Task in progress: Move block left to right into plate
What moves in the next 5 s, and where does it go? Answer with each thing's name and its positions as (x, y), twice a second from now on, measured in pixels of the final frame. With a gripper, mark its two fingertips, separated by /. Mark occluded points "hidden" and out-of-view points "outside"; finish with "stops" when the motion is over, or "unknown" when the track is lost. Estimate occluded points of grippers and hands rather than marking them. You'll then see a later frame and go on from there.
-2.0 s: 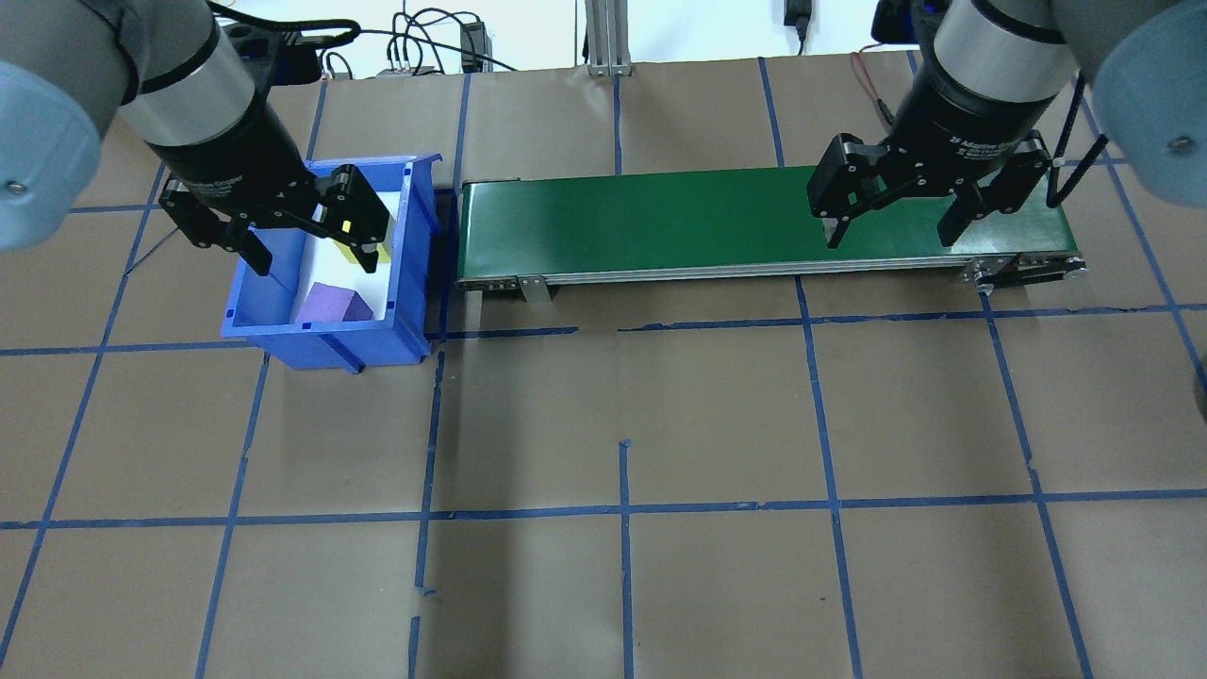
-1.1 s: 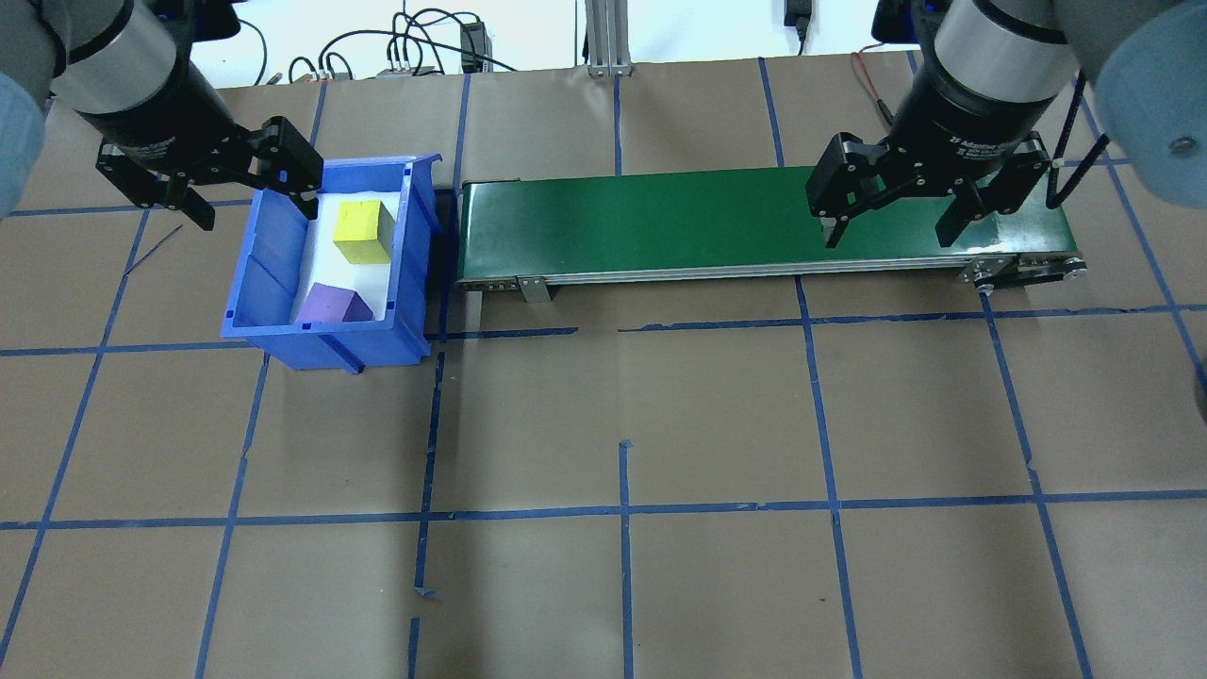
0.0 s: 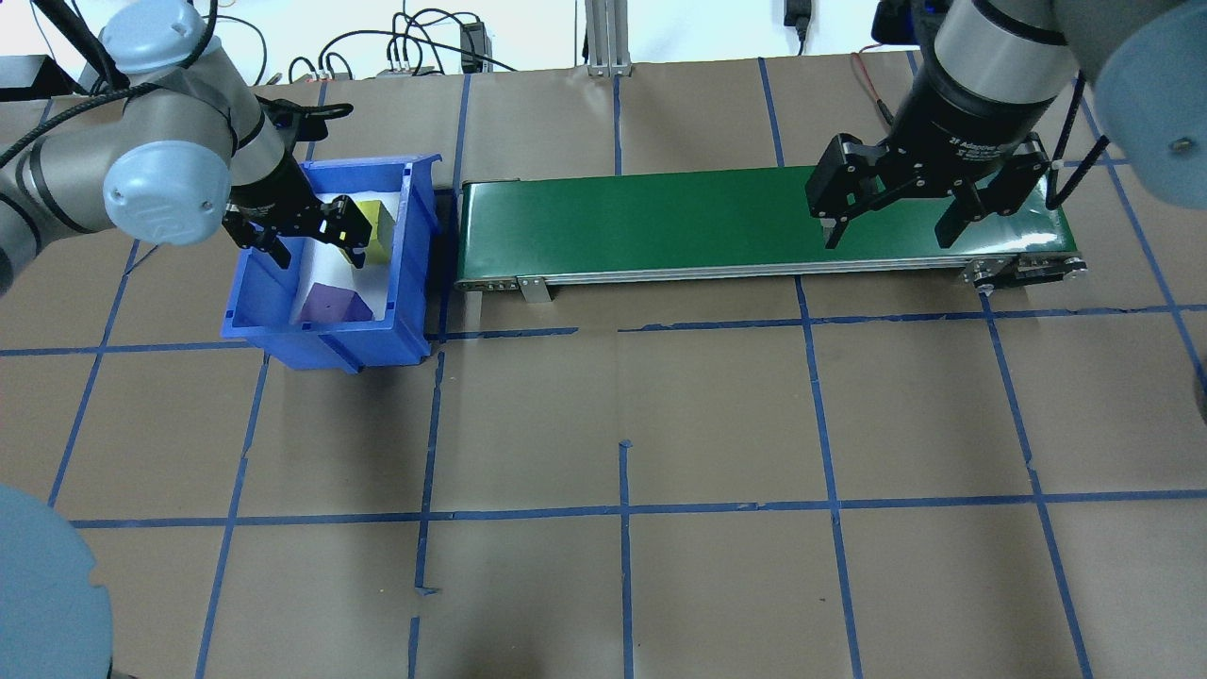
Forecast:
purple block: (334, 311) (334, 311) (333, 310) (309, 269) (290, 198) (393, 177) (488, 202) (511, 212) (538, 208) (561, 206) (584, 205)
robot's left gripper: (289, 263)/(358, 262) (299, 288)/(361, 298) (317, 317)/(354, 325) (317, 290)/(334, 293) (272, 179)/(292, 183) (393, 170)/(412, 175) (490, 196)/(508, 198) (473, 197)/(536, 204) (419, 168)/(488, 176) (315, 162)/(381, 177) (303, 189)/(364, 203)

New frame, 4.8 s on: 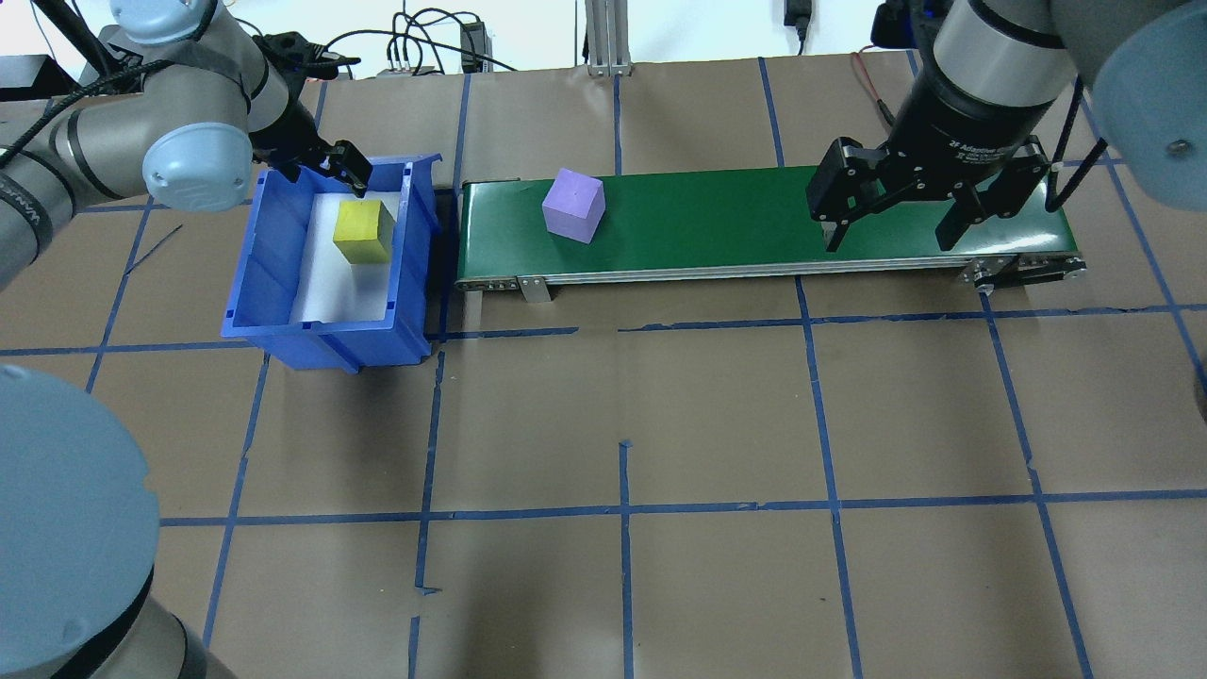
purple block: (573, 206) (596, 204) (620, 203) (644, 201) (668, 200) (695, 199) (720, 198) (746, 197) (772, 196) (797, 195) (823, 193)
yellow block: (364, 230) (364, 230) (364, 230) (364, 230) (364, 230) (350, 212) (370, 179) (438, 179) (488, 193) (496, 195) (501, 199)
robot's left gripper: (299, 177)/(362, 192) (308, 197)/(369, 208) (313, 203)/(373, 212) (321, 203)/(380, 210) (357, 224)/(384, 227) (351, 199)/(368, 201) (333, 151)/(355, 152) (442, 162)/(464, 161) (478, 172)/(498, 172) (488, 174)/(507, 175) (492, 176)/(511, 177)
robot's right gripper: (830, 244)/(936, 244) (830, 244)/(935, 244) (829, 244)/(935, 244) (829, 244)/(935, 244) (828, 246)/(934, 246) (828, 247)/(934, 247) (829, 247)/(934, 247) (830, 247)/(935, 247) (850, 228)/(955, 232) (926, 191)/(1023, 203) (927, 161)/(1006, 179)

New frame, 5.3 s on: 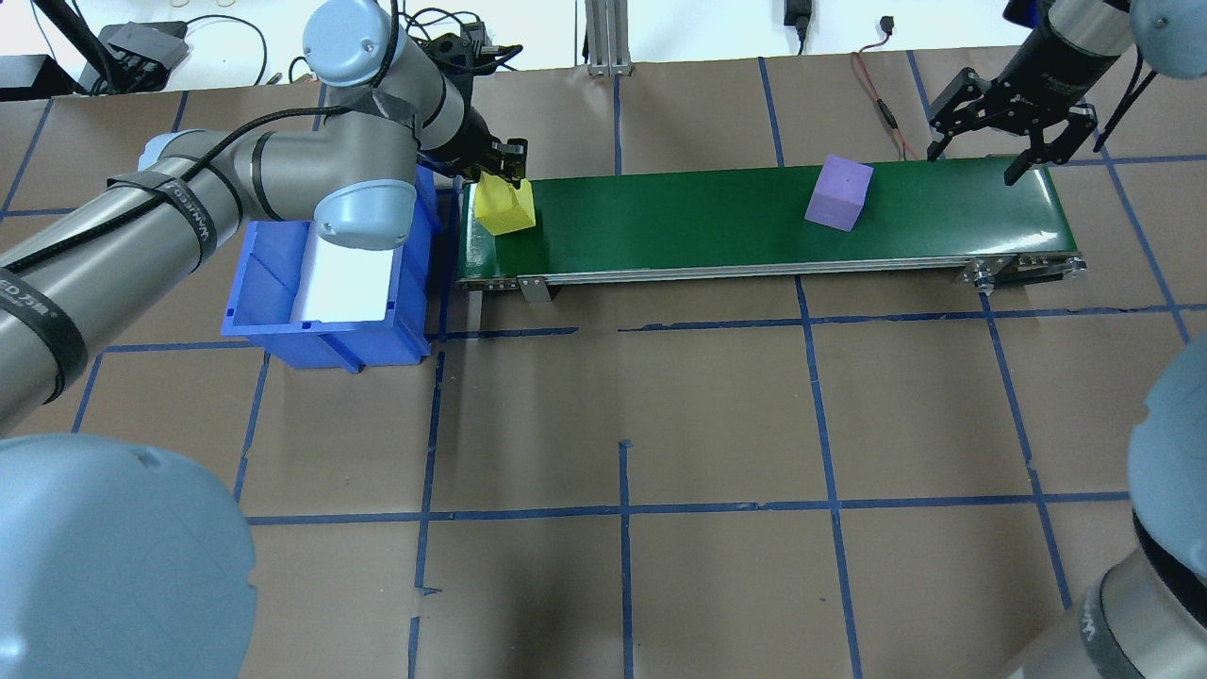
purple block: (839, 192) (863, 192) (889, 190) (917, 189) (939, 187) (958, 187) (1032, 207) (1173, 260) hidden hidden hidden
yellow block: (504, 204) (504, 206) (504, 206) (504, 206) (503, 205) (502, 204) (502, 214) (507, 228) (534, 228) (560, 226) (586, 224)
robot's left gripper: (495, 183)/(513, 183) (495, 185)/(514, 186) (496, 186)/(514, 186) (495, 186)/(514, 186) (495, 186)/(514, 186) (492, 178)/(514, 178) (479, 197)/(523, 197) (461, 203)/(527, 198) (415, 195)/(489, 193) (334, 210)/(421, 206) (268, 241)/(367, 239)
robot's right gripper: (929, 158)/(1002, 181) (930, 160)/(993, 193) (928, 167)/(986, 206) (921, 158)/(974, 196) (913, 151)/(964, 189) (927, 191)/(938, 198) (1008, 196)/(1019, 199) (1184, 280)/(1197, 283) outside outside outside

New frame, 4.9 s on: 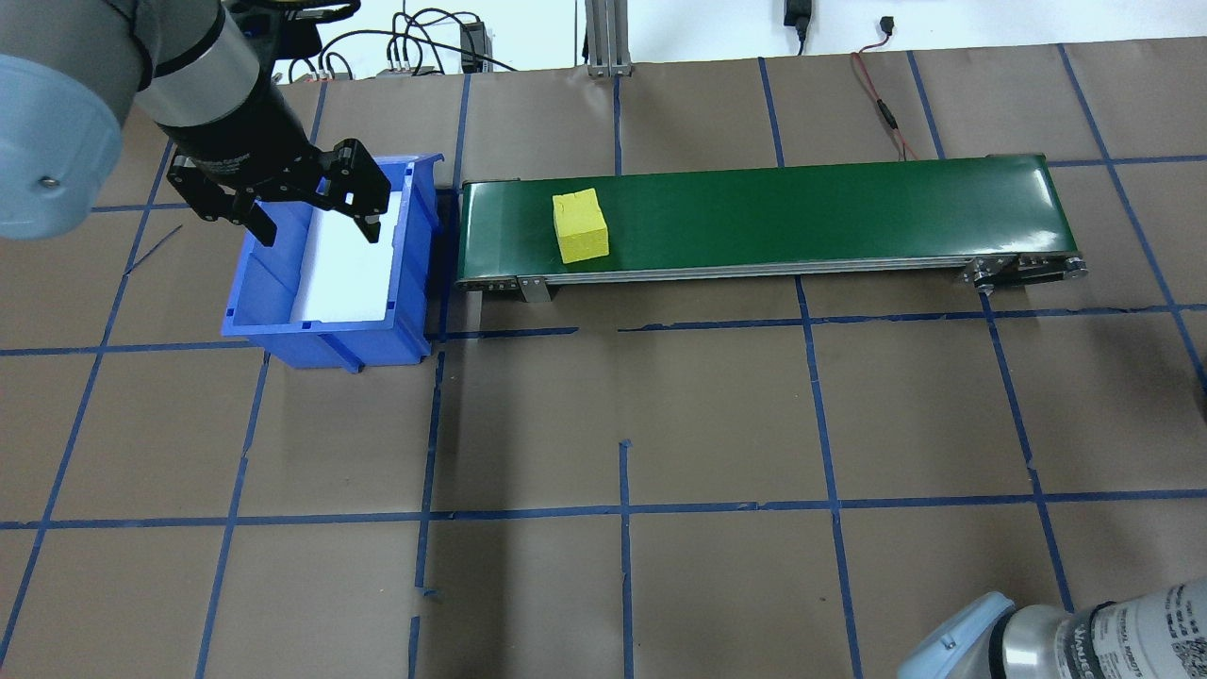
yellow block: (581, 224) (606, 224) (630, 222) (656, 221) (682, 220) (708, 219) (734, 217) (757, 217) (785, 215) (811, 214) (837, 213)
robot's left gripper: (277, 237)/(373, 235) (282, 251)/(379, 248) (294, 247)/(389, 242) (257, 233)/(353, 223) (246, 228)/(343, 217) (246, 224)/(344, 213) (249, 223)/(347, 213) (249, 225)/(347, 215) (250, 229)/(348, 218) (257, 233)/(354, 223) (260, 244)/(357, 236)
robot's right gripper: outside outside (1074, 249)/(1141, 254) (984, 211)/(1048, 214) (937, 203)/(993, 212) (903, 180)/(952, 197) (881, 174)/(931, 192) (875, 174)/(924, 190) (872, 176)/(922, 192) (849, 177)/(902, 193) (824, 187)/(879, 199)

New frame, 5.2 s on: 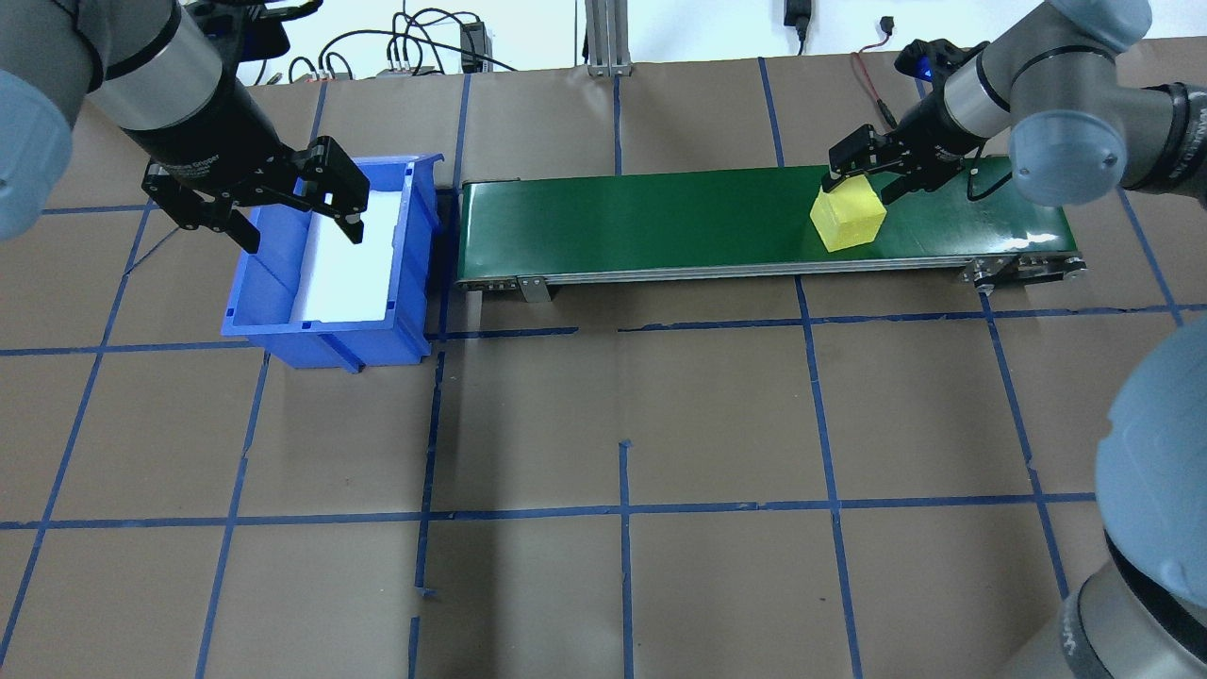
yellow block: (847, 213) (885, 213) (926, 213) (988, 206) (1152, 253) hidden hidden hidden hidden hidden hidden
robot's right gripper: (822, 187)/(879, 200) (839, 209)/(895, 217) (896, 220)/(925, 220) (968, 214)/(986, 213) (1166, 285)/(1189, 284) outside outside outside outside (1172, 374)/outside (936, 277)/(1027, 281)

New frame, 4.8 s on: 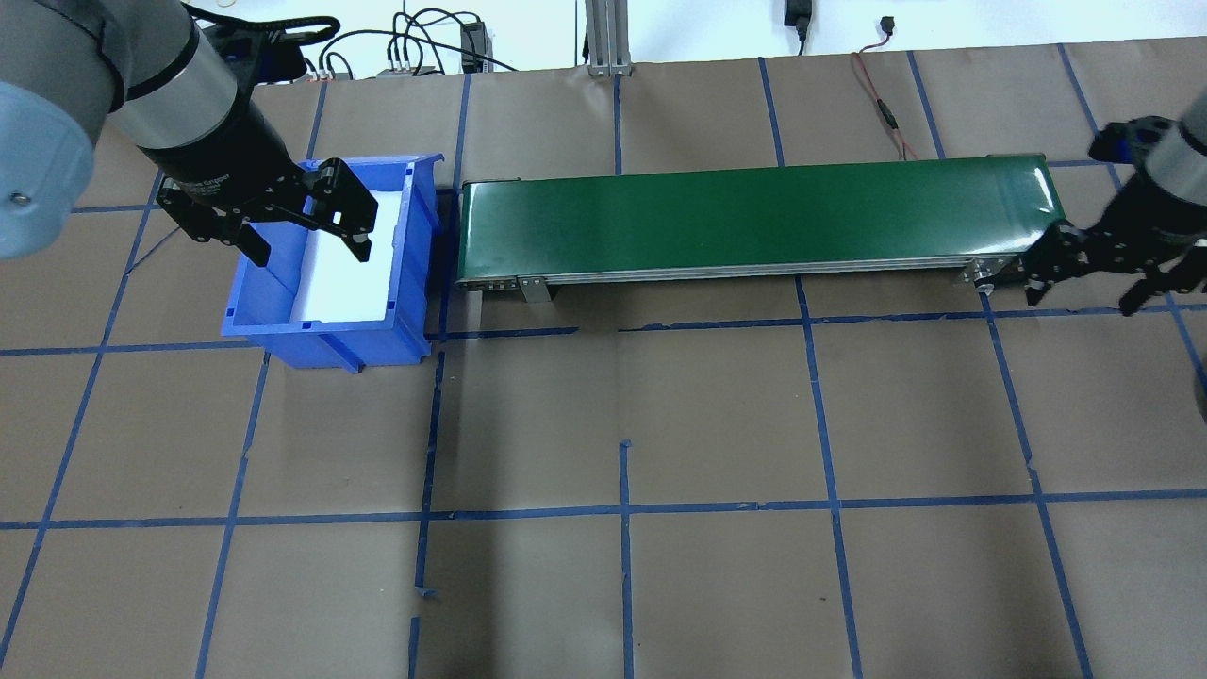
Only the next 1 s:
robot's right gripper: (1038, 306)/(1128, 316) (847, 265)/(944, 260) (788, 264)/(890, 253)

